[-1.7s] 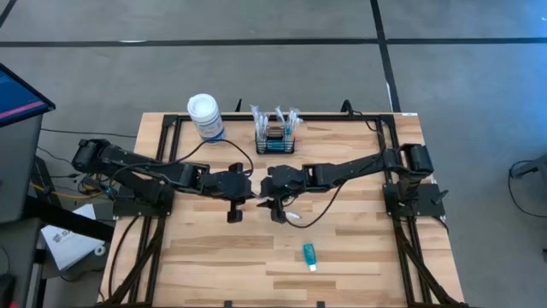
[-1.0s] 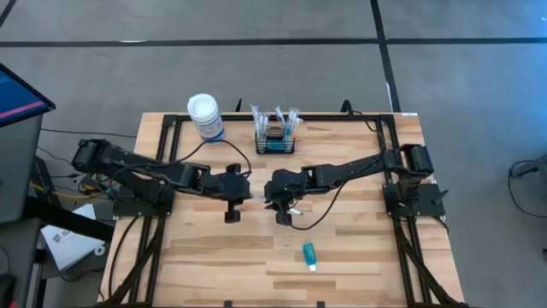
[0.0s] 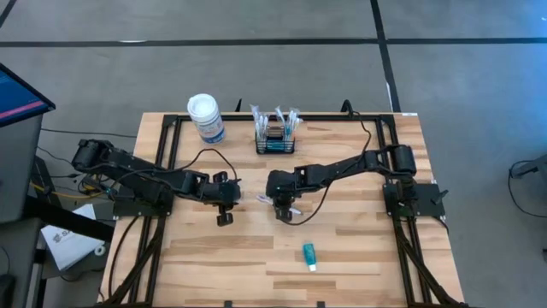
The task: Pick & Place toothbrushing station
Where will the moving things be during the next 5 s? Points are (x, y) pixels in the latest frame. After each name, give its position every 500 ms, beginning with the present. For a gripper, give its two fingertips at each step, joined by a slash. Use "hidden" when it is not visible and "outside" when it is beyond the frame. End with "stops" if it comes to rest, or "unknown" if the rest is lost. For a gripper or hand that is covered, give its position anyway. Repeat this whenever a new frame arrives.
white toothbrush: (279, 205) (279, 204) (279, 203) (278, 201) (278, 192) (281, 167) (285, 148) (290, 133) (287, 124) (288, 121) (288, 119)
robot's left gripper: (237, 201)/(237, 203) (237, 198)/(238, 205) (239, 198)/(240, 205) (240, 198)/(241, 205) (241, 198)/(241, 205) (241, 198)/(242, 205) (246, 192)/(248, 199) (254, 190)/(255, 197) stops
robot's right gripper: (273, 205)/(273, 202) (274, 206)/(274, 202) (274, 203)/(274, 199) (276, 202)/(276, 201) (270, 192)/(270, 192) (273, 165)/(273, 165) (284, 146)/(284, 146) (286, 128)/(286, 128) (286, 118)/(286, 118) (289, 114)/(289, 114) (290, 112)/(290, 112)

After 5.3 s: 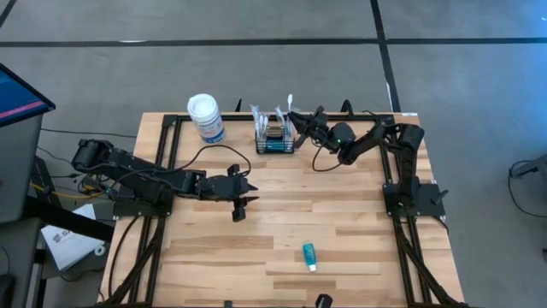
white toothbrush: (289, 117) (287, 119) (287, 122) (286, 125) (286, 127) (285, 128) (285, 127) (282, 126) (279, 125) (281, 127) (288, 127)
robot's right gripper: (289, 112)/(289, 112) (287, 114)/(287, 114) (286, 118)/(287, 116) (285, 120)/(285, 119) (284, 122)/(285, 121) (282, 127)/(284, 125) (281, 129)/(283, 127) (280, 128)/(283, 124) (270, 127)/(275, 121) (271, 127)/(271, 126) (281, 122)/(281, 122)

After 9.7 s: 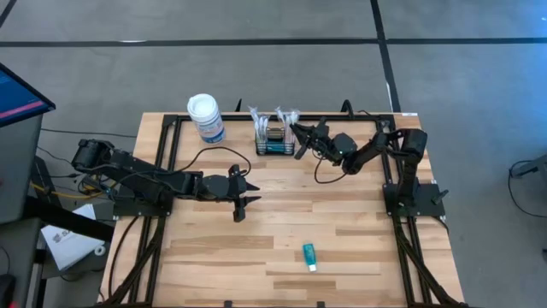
robot's right gripper: (291, 124)/(291, 123) (292, 124)/(293, 124) (291, 126)/(291, 126) (289, 130)/(291, 128) (287, 132)/(292, 127) (289, 126)/(295, 120) (323, 128)/(327, 122) (339, 156)/(341, 154) (330, 193)/(330, 192) (322, 229)/(322, 229) (316, 245)/(316, 245)

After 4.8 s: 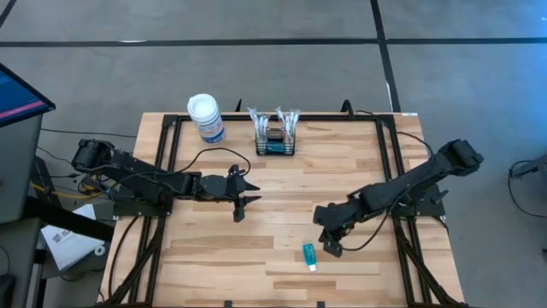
teal toothpaste tube: (309, 257) hidden hidden hidden hidden hidden (309, 257) (309, 257) (309, 257) (307, 254) (301, 238)
robot's left gripper: (260, 189)/(261, 196) (260, 192)/(261, 199) (260, 193)/(261, 201) (257, 212)/(255, 220) stops
robot's right gripper: (320, 241)/(320, 241) (314, 259)/(314, 259) (312, 274)/(312, 274) (314, 273)/(314, 273) (310, 274)/(315, 271) (312, 274)/(318, 271) (311, 269)/(317, 267) (311, 269)/(318, 267) (309, 271)/(316, 269) (310, 268)/(314, 266) (309, 253)/(313, 250)

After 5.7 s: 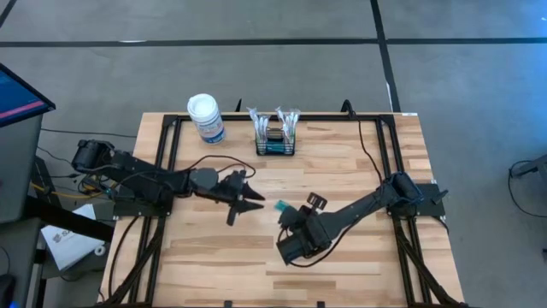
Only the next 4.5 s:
teal toothpaste tube: (287, 210) (284, 205) (279, 201) (277, 201) stops
robot's left gripper: (264, 201)/(263, 208) (265, 193)/(265, 198) (266, 193)/(265, 200) (266, 195)/(265, 203) (266, 194)/(266, 200) (274, 198)/(275, 202) stops
robot's right gripper: (297, 216)/(299, 212) (294, 208)/(295, 204) (289, 203)/(291, 198) (286, 203)/(287, 199) (282, 204)/(283, 199) (282, 200)/(283, 196) (284, 202)/(286, 197) (286, 200)/(287, 195) stops

